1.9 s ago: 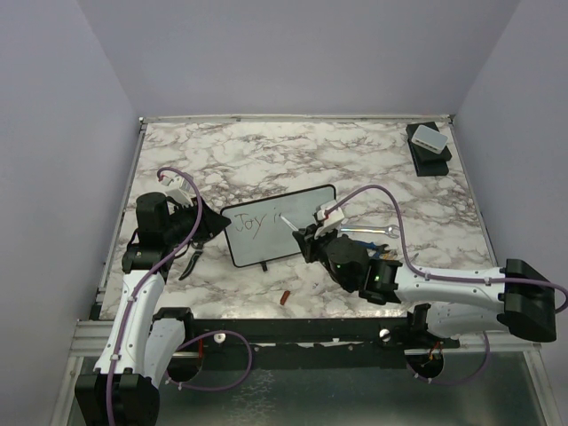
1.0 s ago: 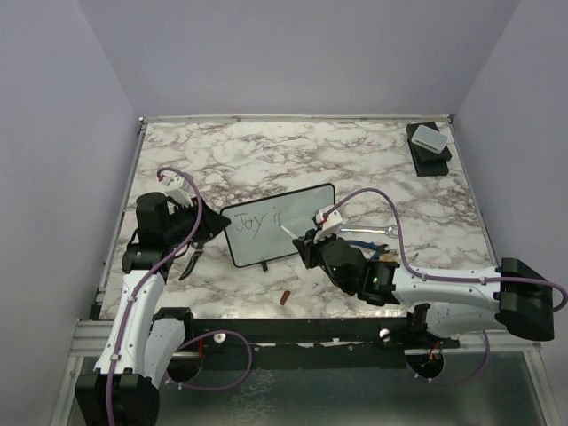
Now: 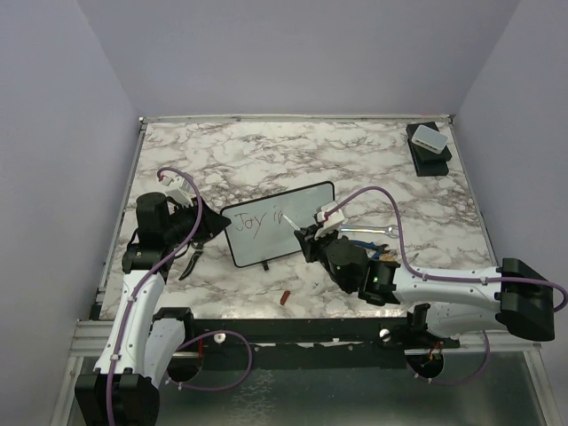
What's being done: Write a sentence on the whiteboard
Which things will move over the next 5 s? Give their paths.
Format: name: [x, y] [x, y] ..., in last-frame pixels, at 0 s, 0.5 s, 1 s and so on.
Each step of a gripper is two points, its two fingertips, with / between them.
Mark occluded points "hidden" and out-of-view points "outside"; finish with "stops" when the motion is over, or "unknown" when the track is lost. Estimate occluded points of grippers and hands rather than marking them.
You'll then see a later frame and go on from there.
white marker pen: [296, 227] [299, 225] [301, 231] [302, 235] [311, 232] [318, 221] [314, 220] [308, 224] [313, 225] [309, 232] [315, 226]
robot's right gripper: [298, 228]/[300, 228] [301, 227]/[303, 226] [303, 232]/[304, 231] [304, 237]/[305, 236] [312, 232]/[313, 232] [321, 221]/[323, 220] [314, 221]/[316, 221] [310, 225]/[312, 224] [315, 227]/[317, 227] [310, 233]/[312, 232] [315, 227]/[317, 226]

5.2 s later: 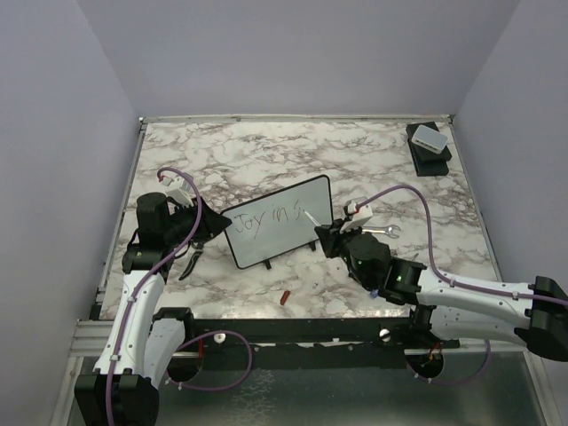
robot's right gripper: [318, 226]/[320, 225] [317, 225]/[319, 224] [316, 222]/[318, 221] [316, 226]/[318, 225] [316, 222]/[318, 222] [318, 217]/[320, 217] [318, 224]/[319, 224] [318, 220]/[319, 219] [321, 213]/[323, 213] [321, 220]/[322, 220] [323, 221]/[324, 221]

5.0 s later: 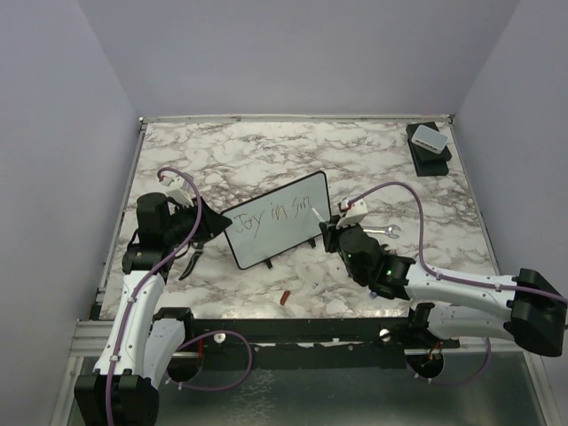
white marker pen: [321, 219] [333, 214] [330, 213] [325, 212] [322, 211] [322, 214] [323, 213] [322, 208] [324, 208] stops
robot's right gripper: [323, 221]/[325, 221] [334, 216]/[336, 215] [330, 213]/[331, 213] [327, 212]/[328, 212] [323, 213]/[325, 212] [323, 216]/[325, 216] [326, 216]/[327, 216] [324, 209]/[326, 208] [325, 213]/[327, 213] [327, 217]/[329, 217] [329, 209]/[331, 209]

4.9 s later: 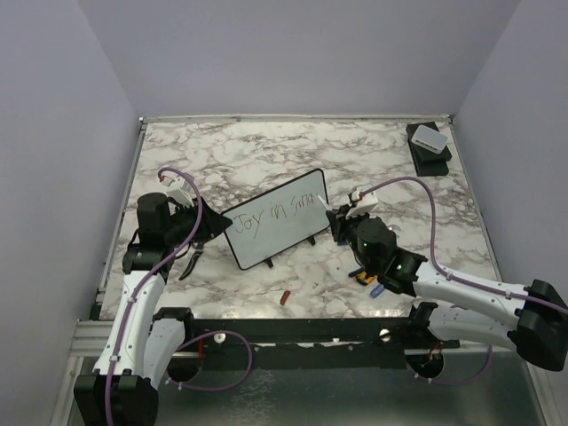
white marker pen: [328, 209] [324, 202] [324, 200] [330, 205] [330, 200] [329, 195] [330, 203] [332, 215] [330, 210] [328, 203] [329, 198]
robot's right gripper: [329, 210]/[331, 209] [324, 199]/[326, 198] [326, 206]/[328, 206] [330, 215]/[332, 215] [332, 199]/[333, 198] [330, 195]/[331, 195] [333, 210]/[334, 210] [335, 219]/[336, 219] [332, 213]/[334, 213] [329, 204]/[331, 204] [329, 200]/[331, 199]

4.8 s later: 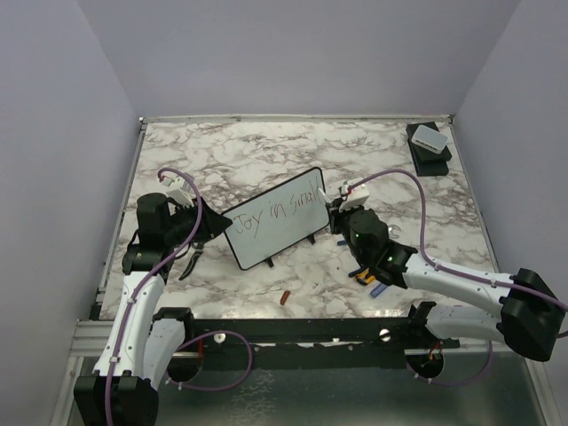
white marker pen: [328, 201] [331, 194] [333, 212] [303, 244] [288, 256] [283, 256] [277, 255] [275, 252] [275, 248] [273, 250] [276, 257]
robot's right gripper: [330, 202]/[331, 201] [331, 196]/[333, 195] [334, 215]/[336, 214] [313, 242]/[314, 241] [281, 264]/[282, 263] [270, 259]/[271, 258] [276, 255]/[277, 254] [282, 252]/[283, 251] [279, 250]/[280, 249] [276, 251]/[277, 249] [278, 257]/[279, 256]

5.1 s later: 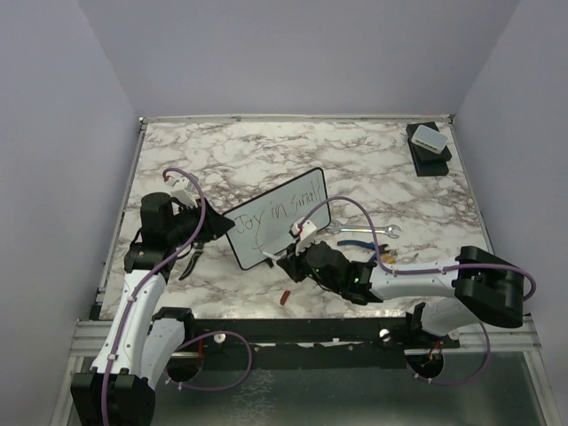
white marker pen: [277, 258] [279, 259] [281, 251] [282, 245] [282, 245] [284, 259] [283, 256] [285, 251] [288, 251] [290, 253] [293, 246]
robot's right gripper: [279, 259]/[280, 258] [280, 262]/[281, 261] [282, 252]/[283, 251] [283, 243]/[284, 242] [284, 246]/[285, 245] [286, 260]/[287, 260] [286, 256]/[288, 255] [288, 251]/[290, 250] [290, 252]/[292, 252] [292, 255]/[293, 254] [295, 248]/[296, 247]

